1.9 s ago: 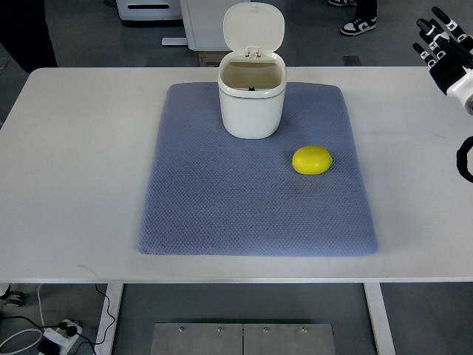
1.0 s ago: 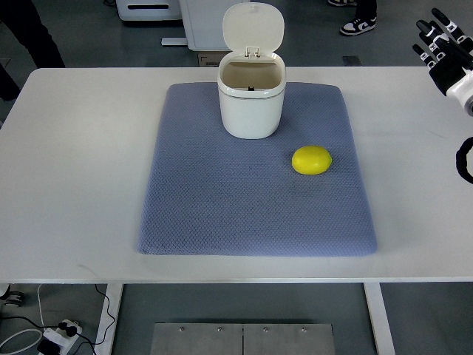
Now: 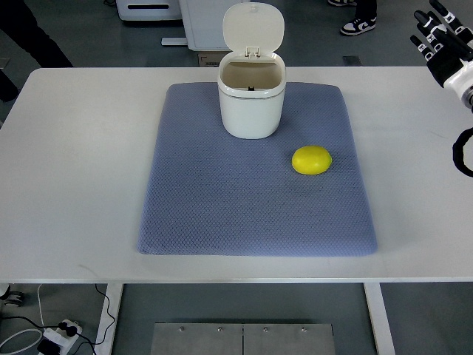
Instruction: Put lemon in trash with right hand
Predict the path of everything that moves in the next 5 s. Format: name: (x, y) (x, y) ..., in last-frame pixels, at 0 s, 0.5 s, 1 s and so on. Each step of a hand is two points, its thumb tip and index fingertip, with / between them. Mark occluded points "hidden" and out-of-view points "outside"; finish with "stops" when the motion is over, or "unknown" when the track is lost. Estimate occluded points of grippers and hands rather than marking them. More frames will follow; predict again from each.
black and white robot hand: (435, 32)/(431, 0) (451, 36)/(452, 8) (448, 29)/(460, 8) (397, 27)/(418, 0) (347, 110)/(349, 64) (339, 166)/(332, 122) (316, 175)/(308, 134) (306, 178)/(297, 140) (305, 177)/(296, 143) (305, 177)/(295, 145) (304, 176)/(295, 146)

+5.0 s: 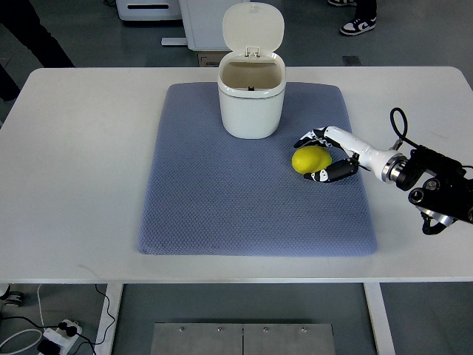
yellow lemon: (312, 160) (309, 159) (325, 144) (335, 96) (344, 47) (287, 54) (260, 59) (256, 61) hidden hidden hidden
black and white robot hand: (305, 176)/(295, 146) (300, 171)/(292, 146) (315, 156)/(308, 130) (324, 108)/(318, 79) (333, 61)/(327, 28) (276, 66)/(270, 36) (249, 70)/(244, 42) (246, 73)/(241, 44) (248, 82)/(244, 45) (261, 93)/(256, 51) (298, 105)/(291, 64)

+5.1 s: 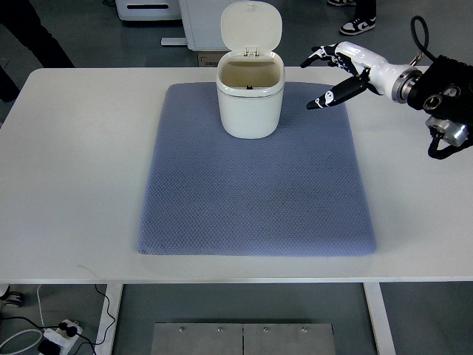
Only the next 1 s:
black and white robot hand: (307, 106)/(302, 66) (332, 82)/(343, 49) (349, 82)/(368, 63)

